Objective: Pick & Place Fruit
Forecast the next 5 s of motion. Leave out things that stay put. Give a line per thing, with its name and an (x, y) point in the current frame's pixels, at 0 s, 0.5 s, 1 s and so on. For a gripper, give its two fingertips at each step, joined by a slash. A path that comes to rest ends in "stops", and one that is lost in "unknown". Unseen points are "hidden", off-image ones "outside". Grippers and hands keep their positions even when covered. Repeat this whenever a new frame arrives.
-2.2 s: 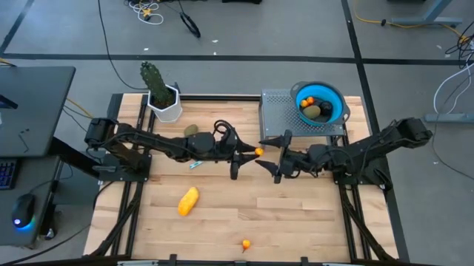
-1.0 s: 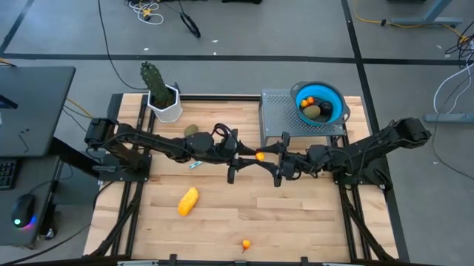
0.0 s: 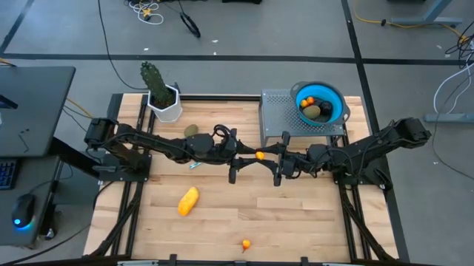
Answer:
small orange fruit: (260, 155) (267, 143) (275, 132) (299, 99) (313, 95) (312, 97) (309, 100) (305, 102) stops
robot's left gripper: (259, 151)/(259, 158) (257, 148)/(258, 158) (249, 145)/(250, 157) (249, 144)/(250, 156) (249, 144)/(250, 156) (248, 144)/(250, 156) (247, 144)/(249, 156) (236, 141)/(240, 152) (209, 128)/(217, 135) (199, 123)/(208, 130) (196, 123)/(206, 130)
robot's right gripper: (255, 160)/(256, 151) (256, 155)/(257, 147) (270, 132)/(275, 126) (293, 97)/(301, 92) (306, 96)/(313, 92) (306, 101)/(316, 94) (291, 113)/(300, 102) (277, 156)/(274, 140) (272, 162)/(268, 145) stops

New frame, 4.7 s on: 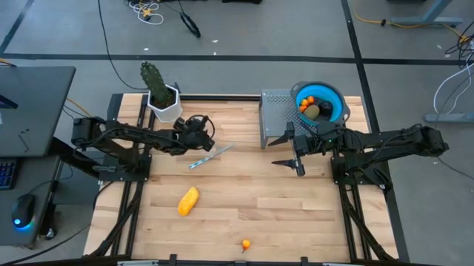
brown kiwi: hidden hidden hidden hidden hidden (218, 134) (233, 145) (239, 151) (245, 157) (250, 163) (250, 163)
robot's left gripper: (199, 124)/(207, 130) (193, 123)/(204, 131) (189, 125)/(201, 132) (187, 127)/(199, 134) (190, 128)/(198, 133) (217, 132)/(222, 138) (234, 141)/(236, 150) (247, 151)/(249, 161) (252, 157)/(254, 167) stops
robot's right gripper: (272, 162)/(268, 146) (272, 163)/(268, 146) (272, 163)/(268, 146) (272, 163)/(268, 146) (272, 163)/(268, 146) (272, 162)/(268, 145) (258, 168)/(256, 151) (252, 172)/(250, 155) (253, 174)/(250, 159) (250, 172)/(248, 157) (249, 173)/(247, 158)

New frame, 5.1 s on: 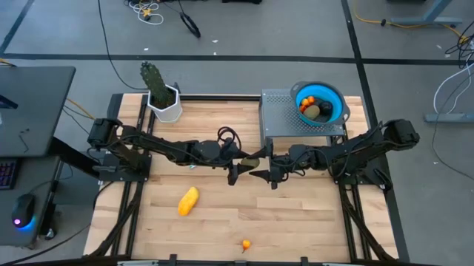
brown kiwi: (250, 163) (250, 163) (250, 163) (250, 163) (250, 163) (250, 163) (251, 163) (251, 164) (252, 165) (256, 157) (263, 140)
robot's left gripper: (251, 157)/(254, 167) (252, 158)/(254, 168) (252, 158)/(253, 169) (252, 159)/(254, 170) (252, 159)/(254, 170) (252, 157)/(253, 168) (252, 158)/(254, 169) (253, 158)/(254, 169) (254, 155)/(255, 168) (246, 144)/(250, 159) (241, 141)/(247, 157)
robot's right gripper: (249, 173)/(247, 158) (249, 172)/(247, 159) (249, 172)/(247, 160) (249, 172)/(247, 160) (249, 172)/(247, 160) (250, 175)/(247, 160) (249, 173)/(248, 157) (249, 172)/(248, 160) (249, 174)/(248, 162) (250, 172)/(250, 160) (255, 147)/(261, 136)

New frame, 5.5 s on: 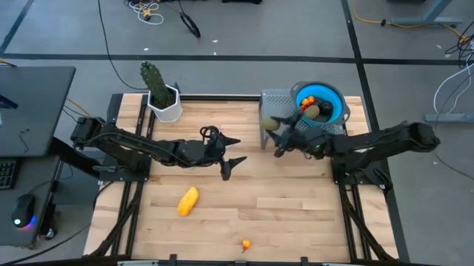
brown kiwi: (270, 124) (301, 104) (311, 98) (306, 108) stops
yellow mango: (188, 201) (188, 201) (188, 201) (188, 201) (188, 201) (188, 201) (188, 200) (188, 199) (188, 199) (204, 190) (253, 164)
robot's left gripper: (241, 141)/(246, 157) (241, 142)/(247, 158) (238, 141)/(245, 156) (238, 141)/(245, 156) (236, 150)/(242, 165) (209, 172)/(216, 186) (189, 191)/(196, 203) (187, 194)/(195, 207) (190, 194)/(195, 206) (205, 186)/(208, 197) (260, 155)/(260, 168)
robot's right gripper: (265, 129)/(270, 117) (295, 107)/(304, 97) (305, 99)/(316, 91) (305, 99)/(321, 89) (286, 140)/(288, 122) (285, 173)/(280, 156) (276, 176)/(272, 158) (275, 175)/(270, 157) (273, 173)/(269, 155) (274, 178)/(268, 159) (272, 171)/(270, 152)

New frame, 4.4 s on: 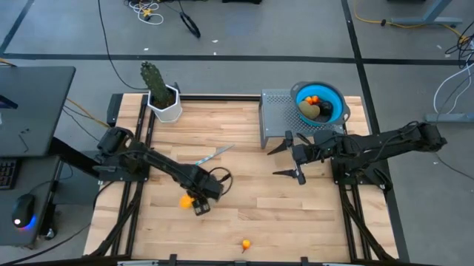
yellow mango: (192, 196) (250, 166) (265, 156) (268, 155) (267, 157) (267, 159) (267, 159) (267, 160) (294, 131) (327, 95) (325, 93)
robot's left gripper: (196, 192)/(199, 202) (254, 156)/(254, 169) (269, 147)/(272, 161) (270, 146)/(274, 160) (271, 151)/(274, 166) (272, 151)/(274, 166) (272, 151)/(274, 166) (270, 151)/(274, 168) (243, 140)/(256, 156) (258, 161)/(262, 179) (256, 167)/(258, 184)
robot's right gripper: (272, 173)/(267, 155) (272, 173)/(270, 154) (273, 175)/(269, 156) (272, 173)/(269, 154) (271, 170)/(269, 151) (263, 173)/(260, 154) (263, 171)/(261, 157) (263, 170)/(261, 158) (270, 148)/(272, 137) (317, 98)/(329, 92) (318, 93)/(329, 87)

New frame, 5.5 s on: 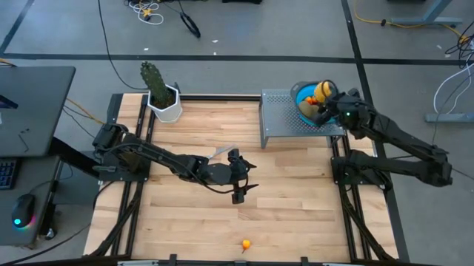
robot's left gripper: (256, 167)/(258, 184) (256, 167)/(258, 184) (255, 167)/(258, 184) (255, 168)/(257, 185) (247, 197)/(243, 214) (244, 193)/(242, 211) (246, 173)/(248, 190) (261, 175)/(260, 194) (257, 176)/(257, 196) (246, 201)/(244, 222) (230, 221)/(227, 244)
robot's right gripper: (317, 100)/(327, 93) (319, 99)/(331, 92) (318, 102)/(333, 93) (316, 102)/(329, 92) (305, 157)/(301, 143) (299, 169)/(293, 152) (286, 185)/(280, 167) (275, 206)/(268, 189) (264, 222)/(257, 204) (247, 246)/(241, 227) (241, 262)/(237, 242)

